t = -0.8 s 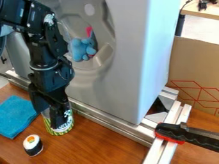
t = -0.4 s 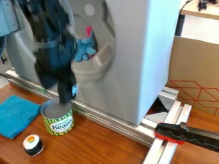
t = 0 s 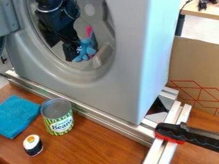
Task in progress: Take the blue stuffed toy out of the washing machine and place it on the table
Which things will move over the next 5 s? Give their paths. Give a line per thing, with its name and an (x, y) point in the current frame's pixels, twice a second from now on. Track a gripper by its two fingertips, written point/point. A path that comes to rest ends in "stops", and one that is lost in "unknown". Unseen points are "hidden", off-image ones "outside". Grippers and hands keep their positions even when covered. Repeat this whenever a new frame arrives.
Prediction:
blue stuffed toy: (84, 48) (84, 48) (84, 48) (82, 50) (73, 62) (73, 97) (85, 139) (89, 157) (91, 158) (90, 158) (88, 154)
black robot gripper: (52, 46)/(70, 61) (60, 42)/(76, 55) (65, 44)/(79, 54) (66, 52)/(75, 57) (56, 65)/(64, 66) (53, 98)/(64, 99) (65, 138)/(77, 141) (70, 155)/(80, 158) (71, 160)/(79, 162) (66, 151)/(77, 162) (55, 124)/(71, 141)

